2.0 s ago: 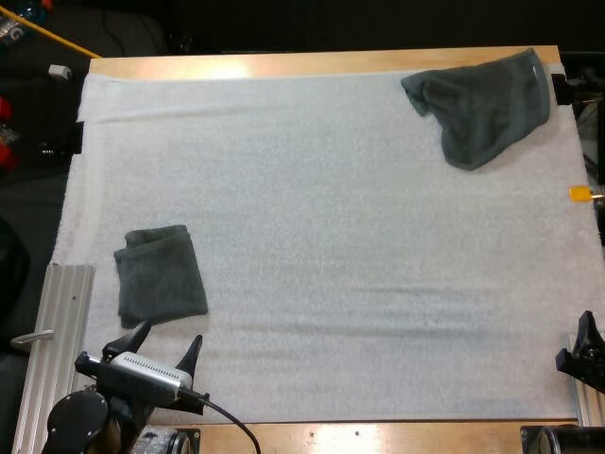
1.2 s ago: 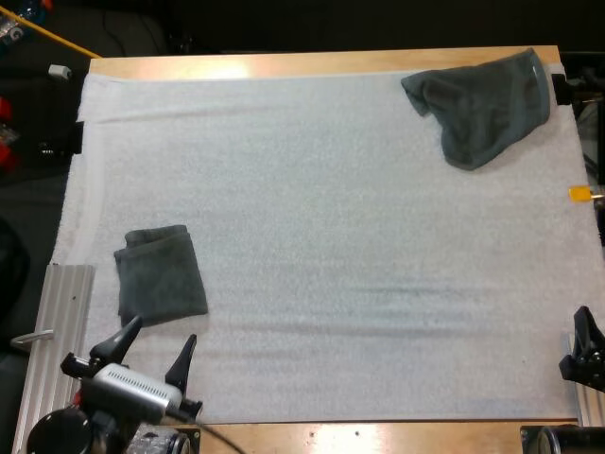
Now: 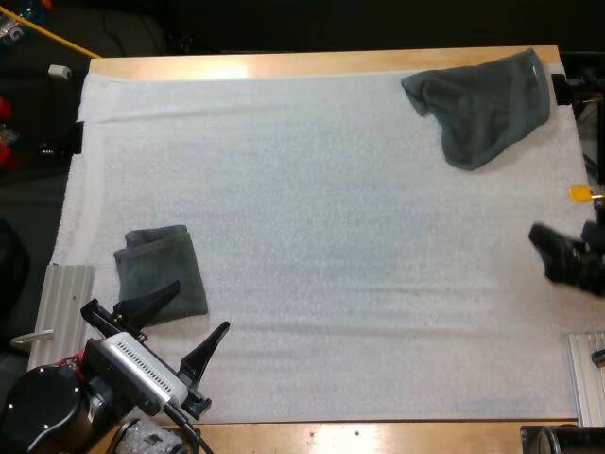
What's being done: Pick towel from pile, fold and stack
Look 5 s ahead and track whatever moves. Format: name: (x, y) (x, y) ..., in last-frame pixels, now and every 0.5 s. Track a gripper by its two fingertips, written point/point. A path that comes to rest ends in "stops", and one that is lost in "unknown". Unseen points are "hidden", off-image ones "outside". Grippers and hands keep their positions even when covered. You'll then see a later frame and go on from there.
dark gray towel: (484, 107) (484, 107) (484, 107) (484, 107) (479, 122) (474, 141) (462, 167) (426, 224) (389, 280) (392, 273) (394, 270)
robot's right gripper: (537, 228)/(593, 212) (518, 154)/(565, 158) (499, 135)/(533, 155) (484, 129)/(514, 150) (495, 137)/(497, 138) (491, 92)/(492, 91) (489, 122)/(490, 122) (428, 236)/(429, 236) (413, 225)/(414, 225) (421, 193)/(461, 188) (477, 257)/(517, 248)

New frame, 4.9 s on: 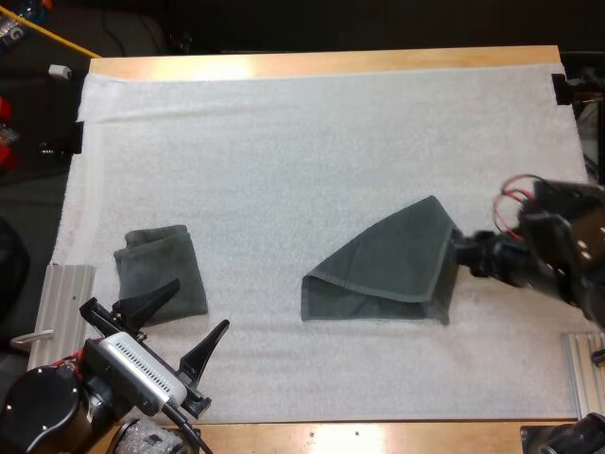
dark gray towel: (394, 270) (394, 270) (394, 270) (394, 270) (394, 270) (394, 270) (394, 270) (395, 270) (398, 274) (400, 278) (402, 281)
robot's left gripper: (178, 290)/(222, 324) (183, 311)/(224, 343) (195, 336)/(232, 367) (196, 337)/(233, 368) (199, 339)/(235, 371) (199, 339)/(235, 371) (199, 339)/(235, 371) (199, 339)/(235, 371) (226, 314)/(260, 343) (284, 288)/(315, 317) (307, 294)/(335, 321)
robot's right gripper: (466, 245)/(505, 236) (485, 293)/(524, 284) (447, 311)/(480, 313) (446, 320)/(464, 327) (447, 307)/(460, 317) (445, 314)/(458, 325) (435, 303)/(455, 321) (448, 308)/(450, 310) (457, 321)/(460, 322) (461, 319)/(464, 320) (463, 323)/(466, 324)

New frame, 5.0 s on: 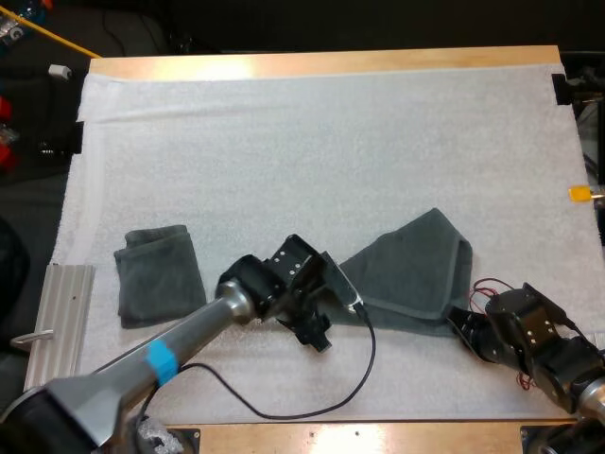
dark gray towel: (402, 281) (402, 281) (402, 281) (399, 280) (387, 280) (372, 297) (356, 314) (345, 314) (346, 287) (347, 260) (348, 244)
robot's left gripper: (307, 294)/(335, 321) (315, 298)/(336, 317) (316, 305)/(330, 319) (322, 304)/(323, 305) (304, 290)/(305, 290) (281, 271)/(281, 272) (281, 286)/(281, 287) (280, 224)/(281, 225) (283, 187)/(283, 187) (278, 176)/(281, 177) (264, 140)/(301, 153)
robot's right gripper: (463, 323)/(466, 324) (463, 323)/(466, 324) (463, 323)/(466, 324) (461, 318)/(464, 319) (481, 250)/(485, 250) (488, 261)/(492, 259) (459, 316)/(463, 315) (410, 239)/(413, 239) (414, 195)/(417, 195) (414, 160)/(417, 160) (403, 124)/(454, 118)

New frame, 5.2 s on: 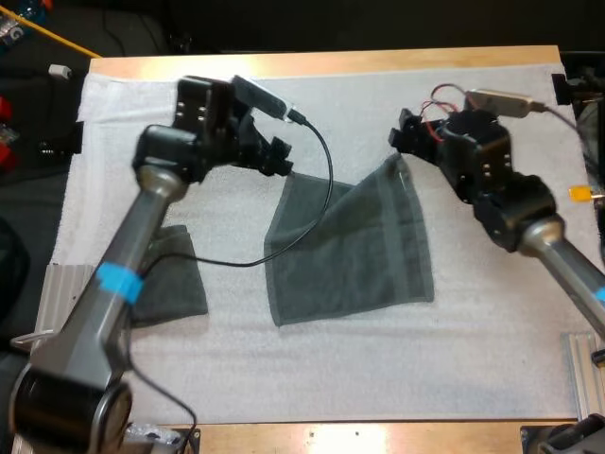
robot's left gripper: (256, 120)/(297, 134) (205, 143)/(255, 161) (181, 240)/(230, 261) (208, 284)/(251, 300) (221, 295)/(260, 309) (228, 285)/(266, 300) (228, 285)/(266, 300) (235, 287)/(272, 304) (277, 288)/(312, 313) (285, 298)/(315, 322) (292, 305)/(314, 323)
robot's right gripper: (410, 115)/(465, 105) (456, 168)/(519, 151) (496, 249)/(559, 229) (454, 290)/(504, 273) (432, 286)/(464, 278) (425, 290)/(451, 286) (421, 292)/(441, 292) (432, 275)/(434, 275) (436, 271)/(438, 271) (438, 275)/(440, 275) (438, 275)/(440, 275)

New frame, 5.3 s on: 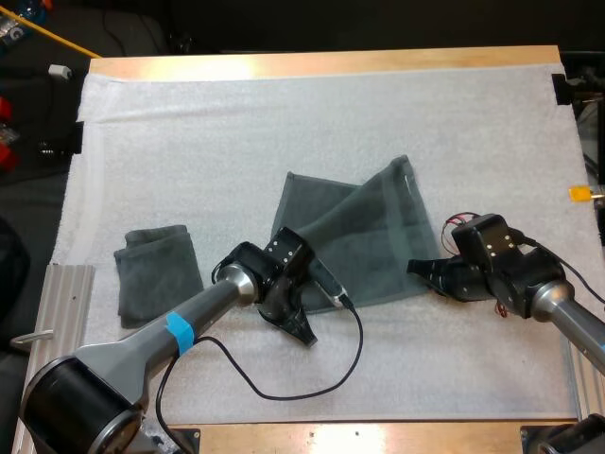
dark gray towel: (354, 243) (357, 248) (354, 293) (353, 281) (354, 276) (355, 272) stops
robot's left gripper: (299, 310)/(304, 314) (295, 297)/(297, 298) (276, 325)/(277, 326) (300, 289)/(301, 290) (290, 261)/(291, 262) (282, 235)/(315, 251) (265, 224)/(305, 238) (254, 263)/(295, 271) (244, 287)/(283, 291) (255, 275)/(292, 276) (256, 277)/(292, 276)
robot's right gripper: (438, 275)/(440, 275) (433, 274)/(435, 274) (433, 330)/(434, 330) (427, 288)/(428, 289) (423, 265)/(425, 266) (396, 231)/(431, 240) (403, 246)/(440, 240) (443, 296)/(485, 280) (460, 293)/(505, 276) (475, 268)/(517, 260) (478, 249)/(509, 251)

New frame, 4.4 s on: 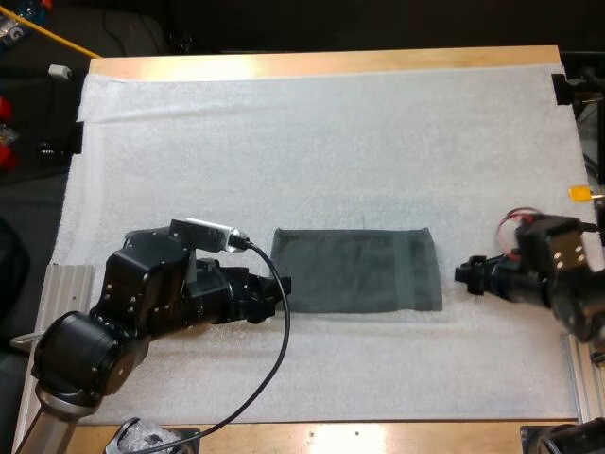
dark gray towel: (355, 270) (355, 270) (355, 270) (355, 270) (357, 272) (397, 270) (425, 269) (403, 275) (397, 275) stops
robot's left gripper: (254, 276)/(291, 276) (256, 277)/(292, 276) (256, 277)/(293, 276) (257, 278)/(293, 276) (257, 278)/(293, 276) (255, 284)/(291, 282) (259, 286)/(295, 286) (264, 290)/(299, 292) (265, 290)/(299, 292) (265, 289)/(299, 293) (268, 286)/(302, 292)
robot's right gripper: (469, 271)/(513, 261) (484, 252)/(518, 254) (463, 259)/(489, 264) (421, 264)/(446, 268) (414, 272)/(426, 273) (477, 259)/(478, 258) (484, 258)/(486, 258) (412, 264)/(414, 264) (361, 270)/(385, 267) (343, 281)/(367, 276) (351, 256)/(381, 241)

